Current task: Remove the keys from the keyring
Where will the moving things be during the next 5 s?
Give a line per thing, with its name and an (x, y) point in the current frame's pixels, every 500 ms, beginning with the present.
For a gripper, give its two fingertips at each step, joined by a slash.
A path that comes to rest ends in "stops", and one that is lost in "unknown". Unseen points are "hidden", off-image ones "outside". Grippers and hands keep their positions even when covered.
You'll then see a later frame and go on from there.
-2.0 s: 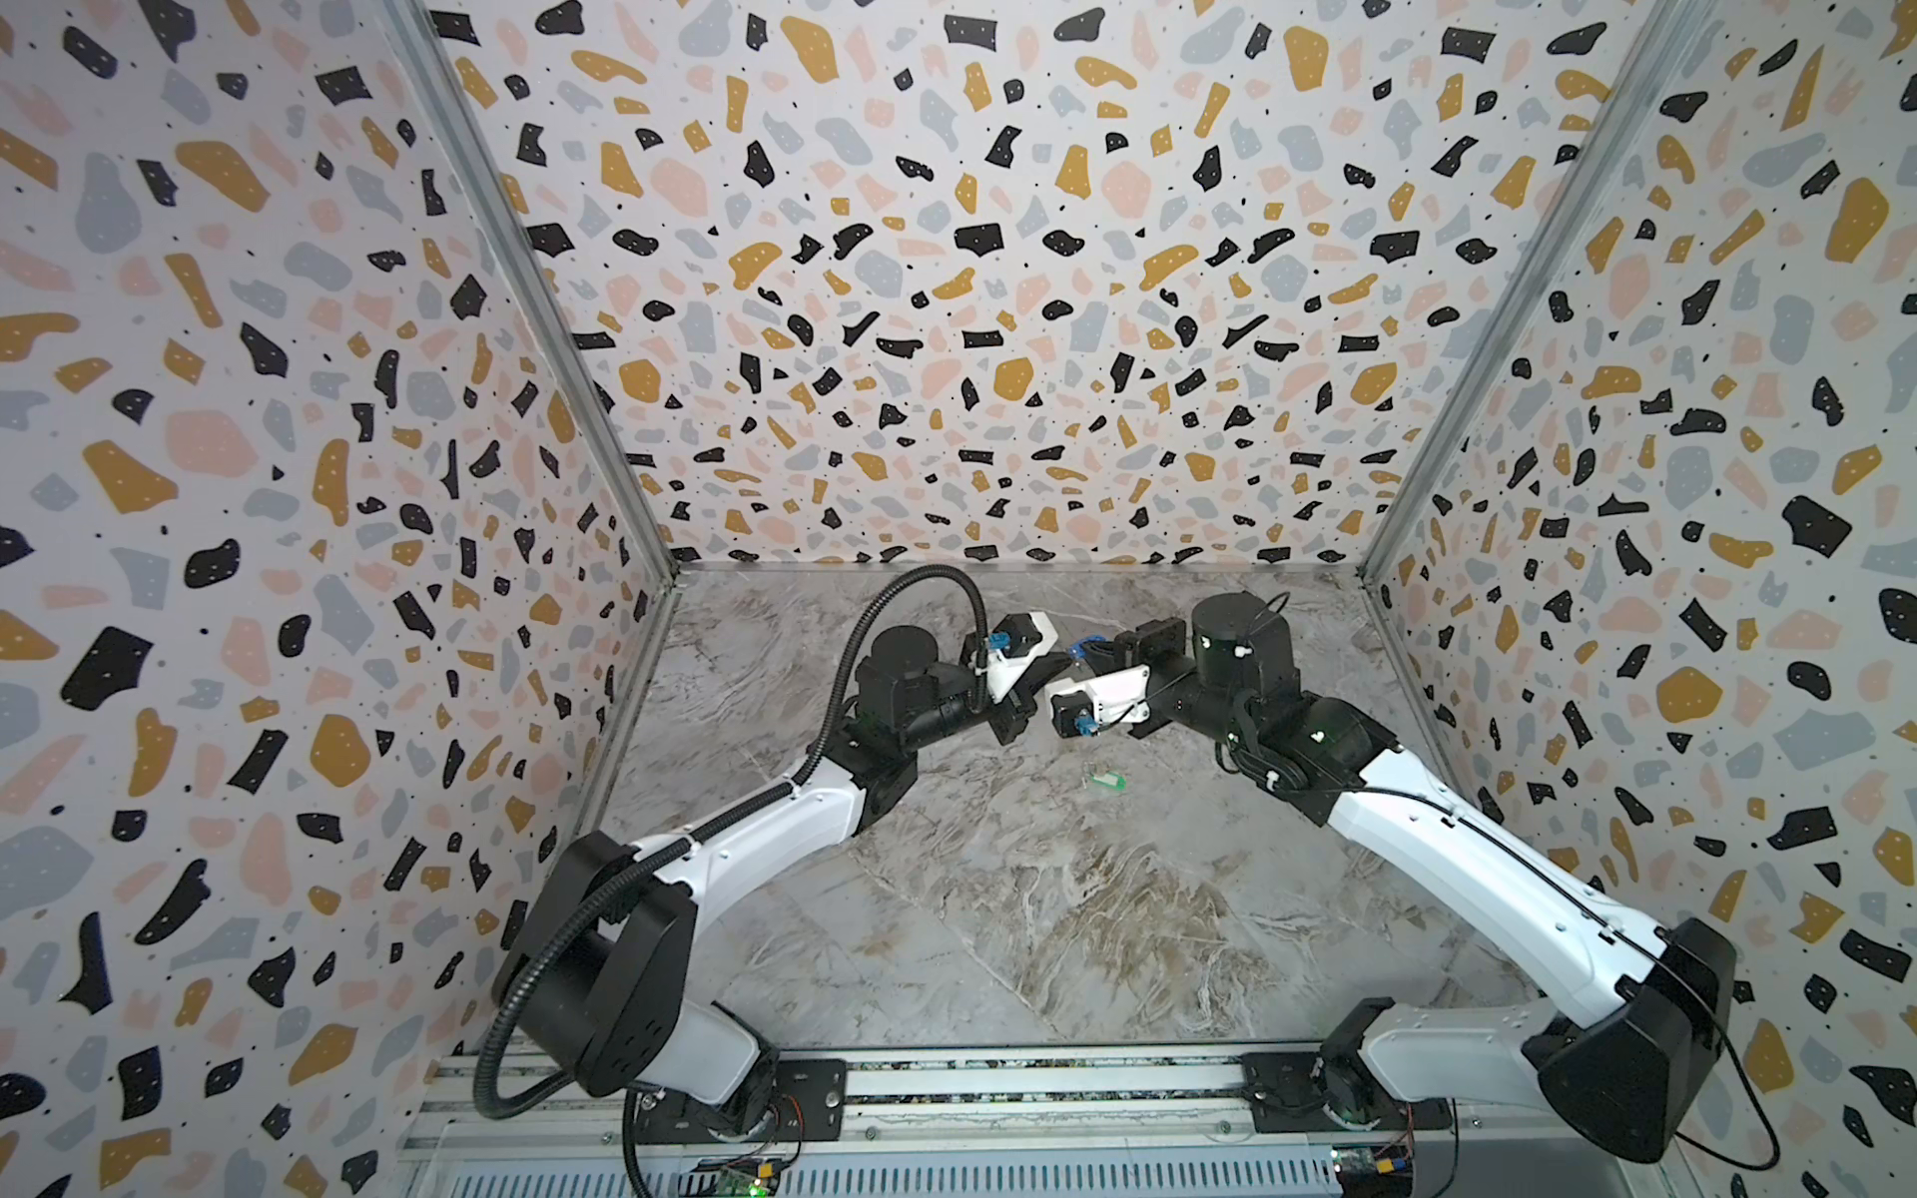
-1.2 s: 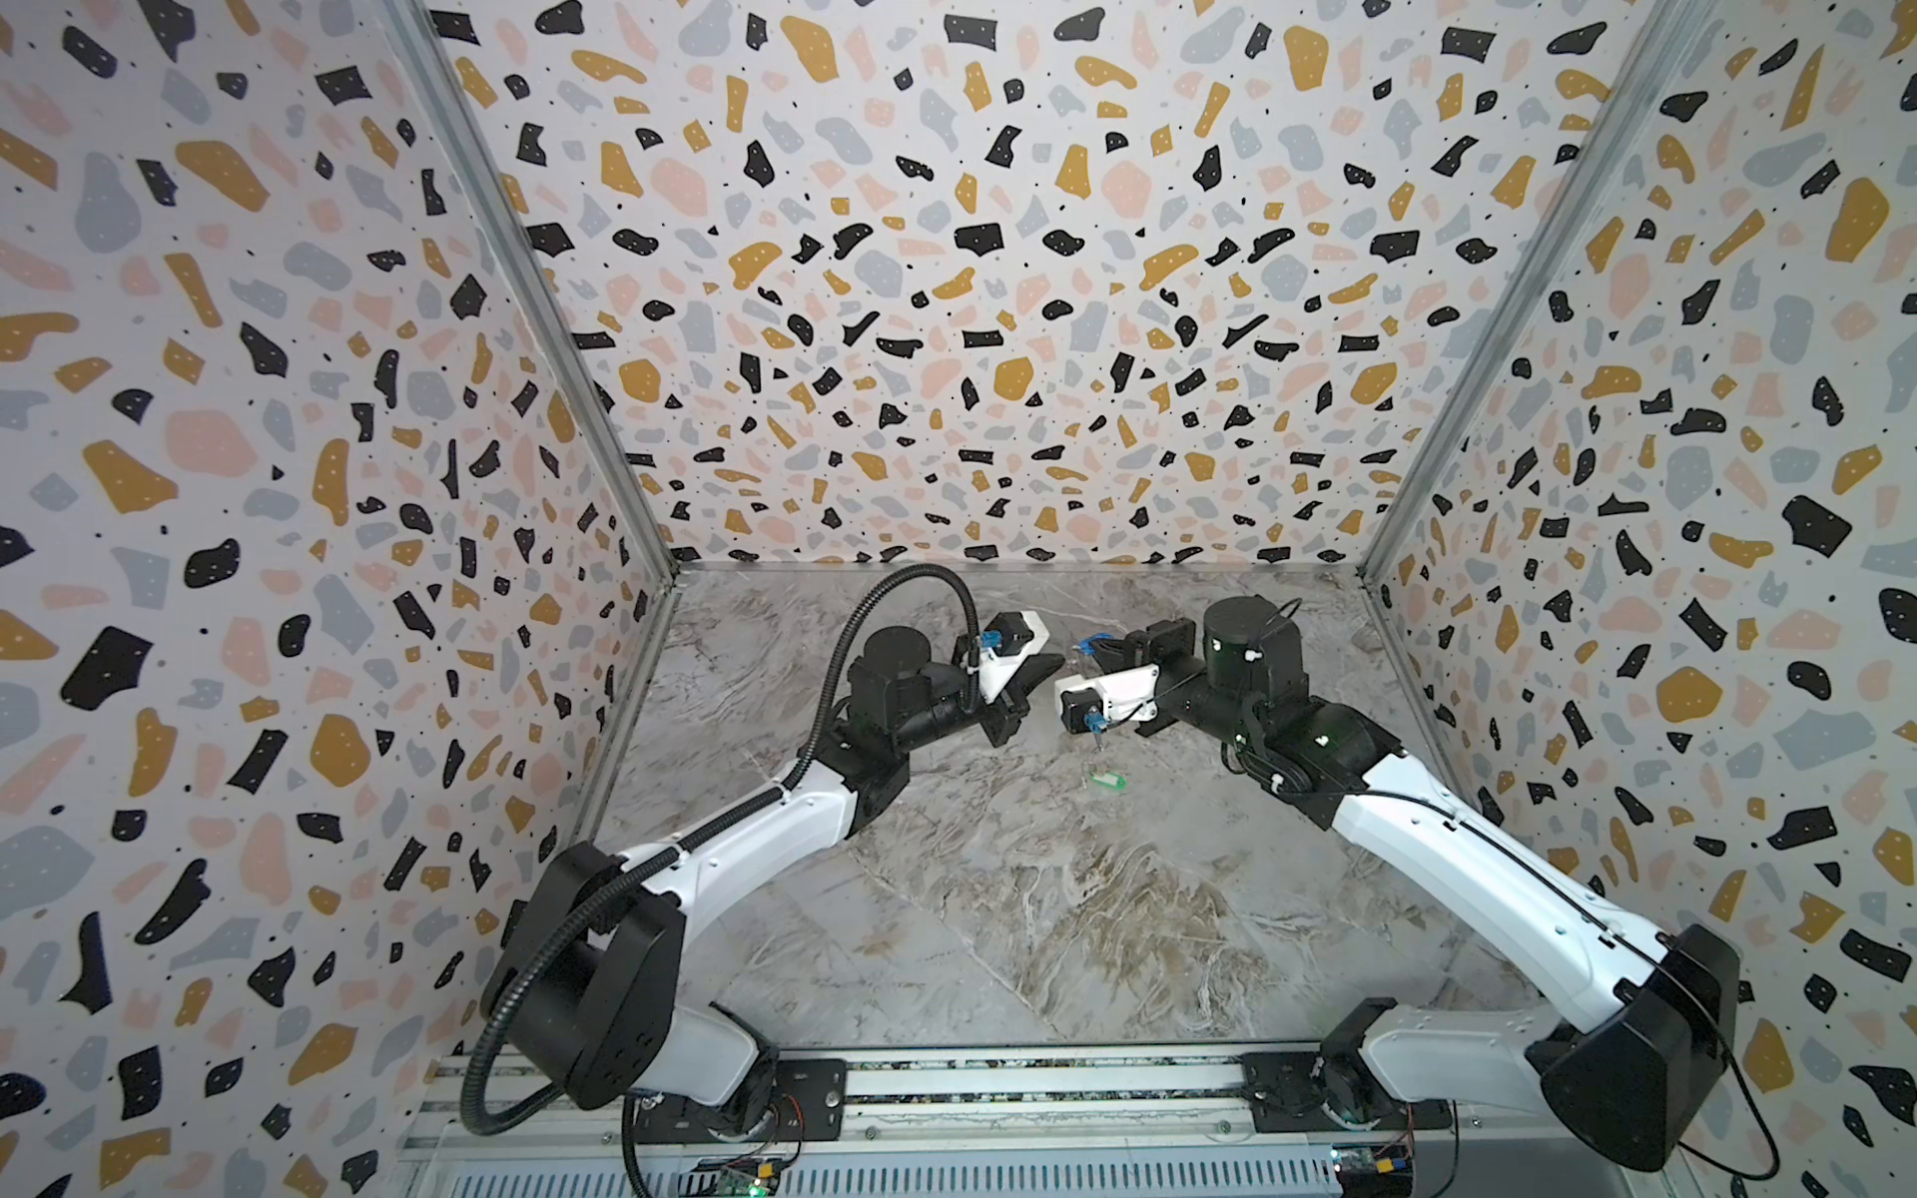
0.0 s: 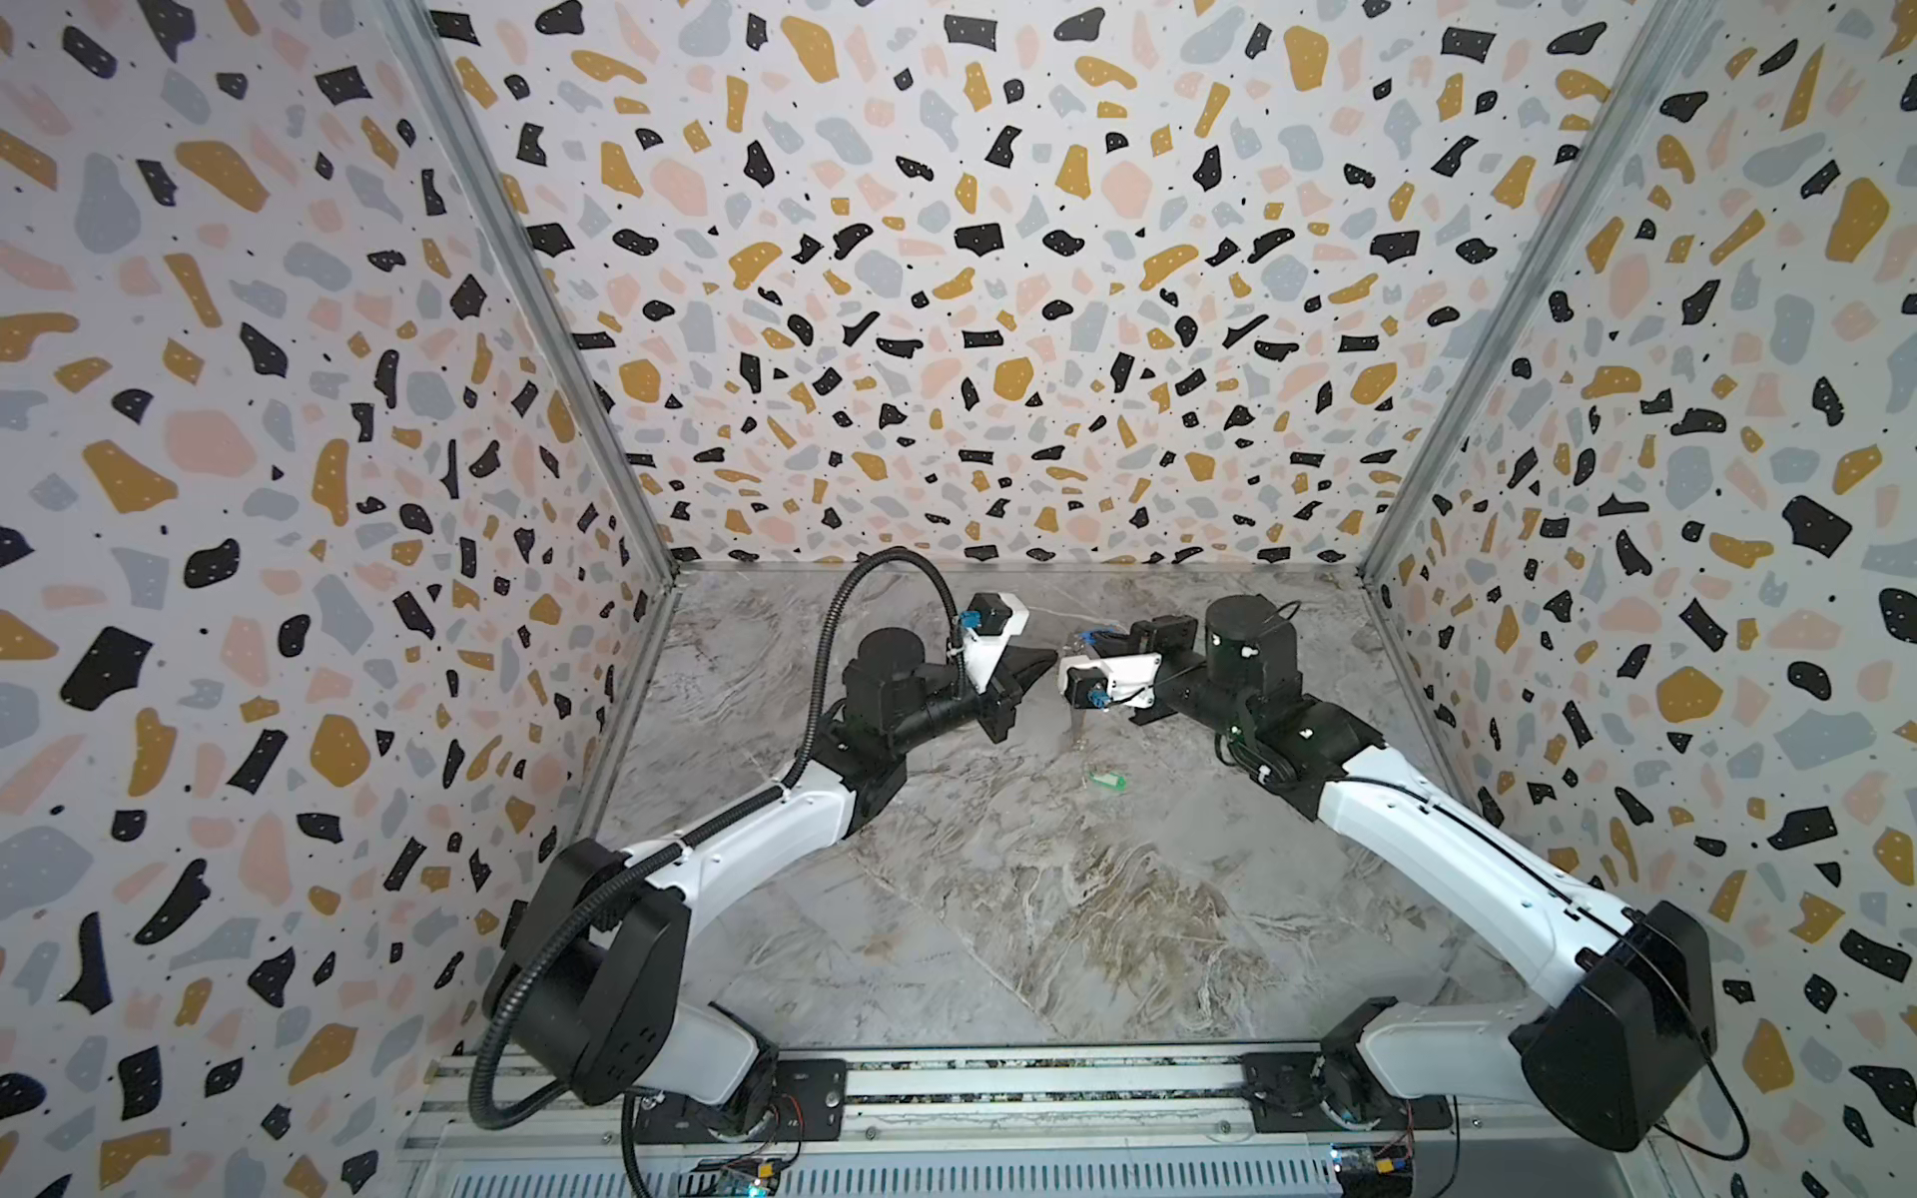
metal keyring plate: (1066, 701) (1061, 695) (1060, 695) (1061, 695) (1064, 695) (1065, 699) (1057, 705) (1039, 710) (982, 746) (997, 746) (1015, 747)
robot's left gripper: (1052, 654)/(1053, 655) (1045, 645)/(1046, 645) (1047, 643)/(1048, 643) (1049, 643)/(1049, 644) (1051, 645)/(1051, 645) (1051, 643)/(1052, 644) (1051, 644)/(1052, 644) (1036, 663)/(1037, 663) (970, 701)/(971, 701) (965, 712)/(965, 713) (988, 715)/(988, 715)
robot's right gripper: (1095, 632)/(1095, 630) (1090, 640)/(1090, 638) (1079, 645)/(1079, 643) (1074, 646)/(1074, 644) (1066, 641)/(1066, 639) (1066, 639)/(1067, 637) (1088, 641)/(1089, 639) (1121, 643)/(1122, 641) (1113, 696)/(1114, 694) (1102, 715)/(1102, 713) (1096, 715)/(1099, 707)

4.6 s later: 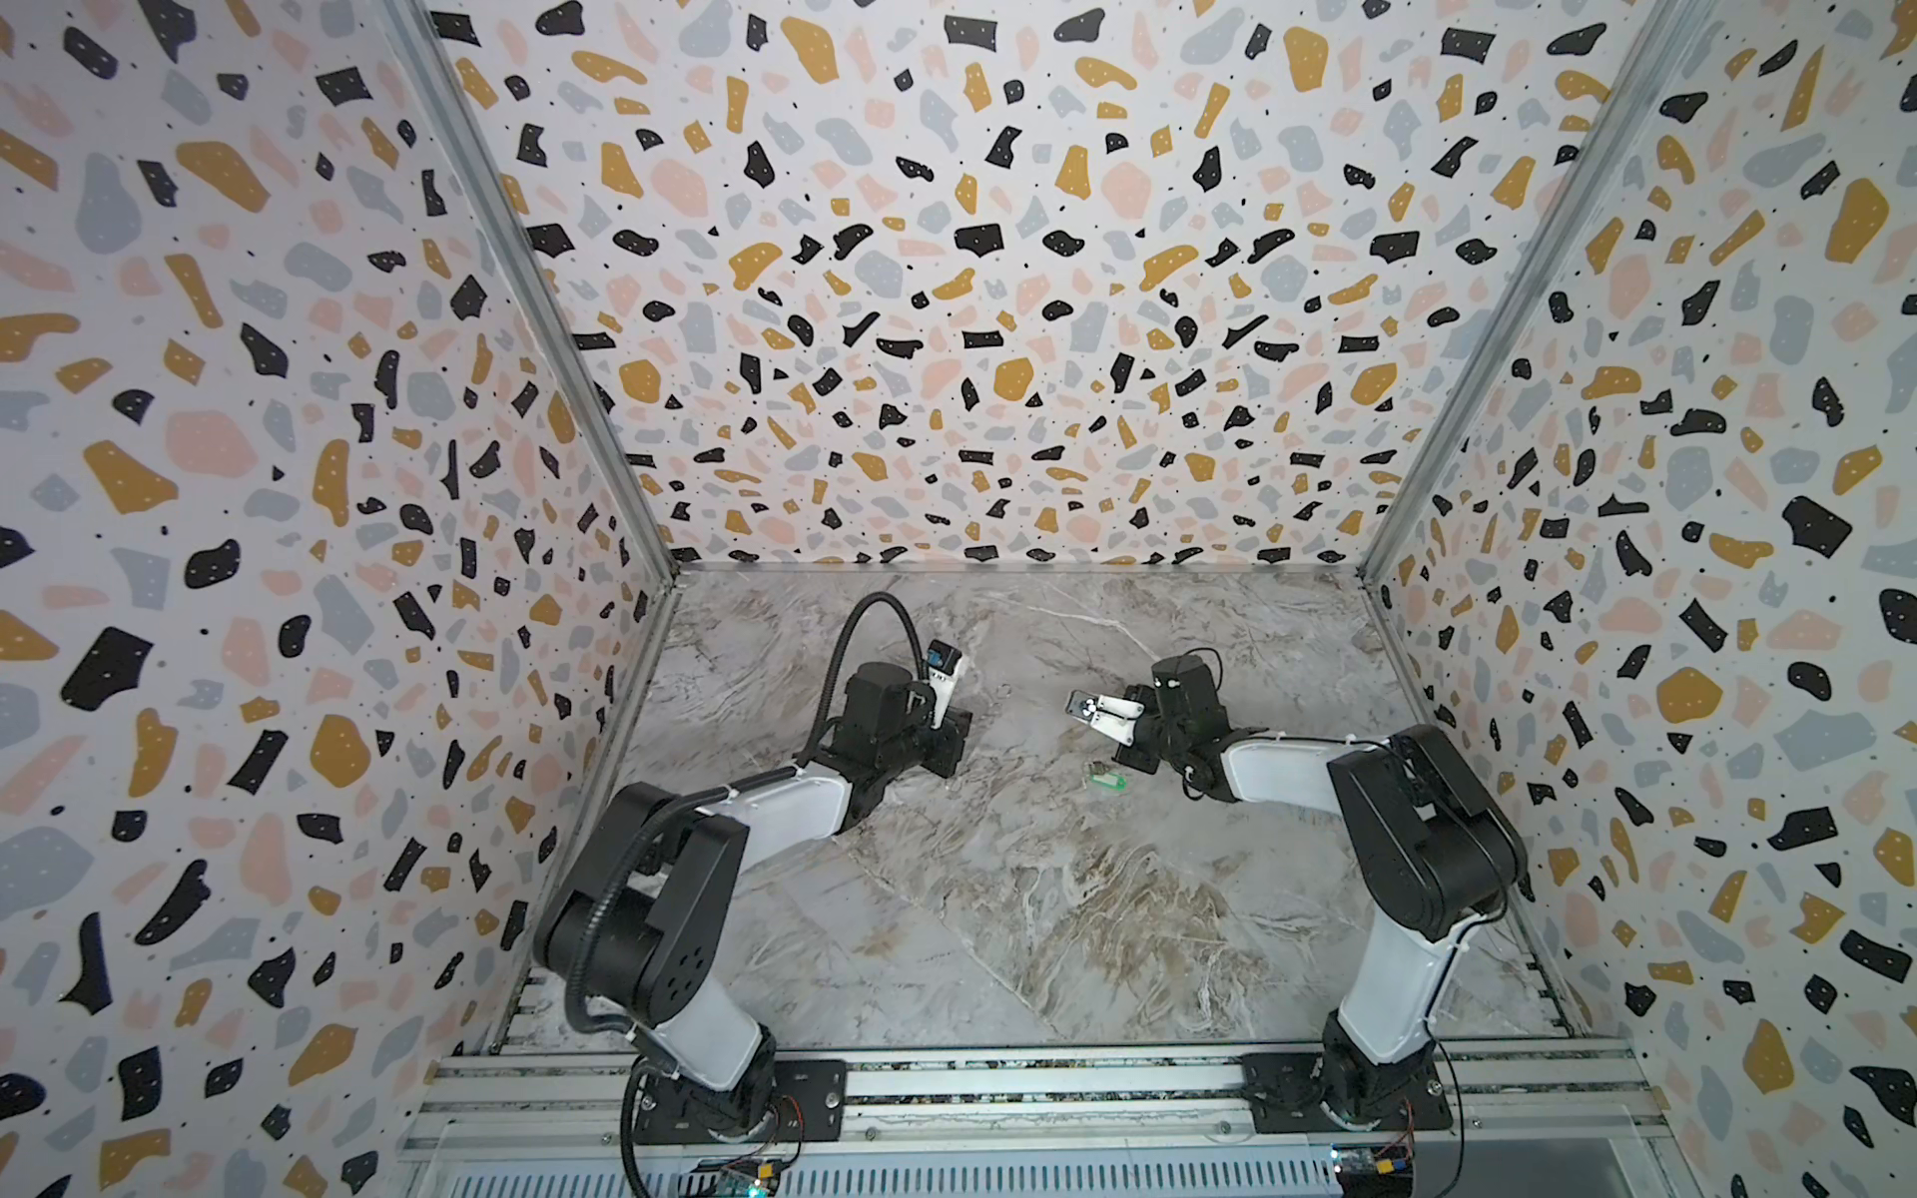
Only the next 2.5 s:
metal keyring plate: (1000, 746) (1019, 747) (1037, 748) stops
robot's left gripper: (967, 717)/(968, 717) (988, 712)/(989, 712) (982, 687)/(983, 687) (816, 673)/(877, 679) (727, 769)/(799, 759) (708, 757)/(788, 741)
robot's right gripper: (1103, 714)/(1103, 712) (1100, 714)/(1103, 706) (1122, 716)/(1132, 695) (1218, 670)/(1288, 650) (1238, 759)/(1312, 753) (1240, 733)/(1315, 728)

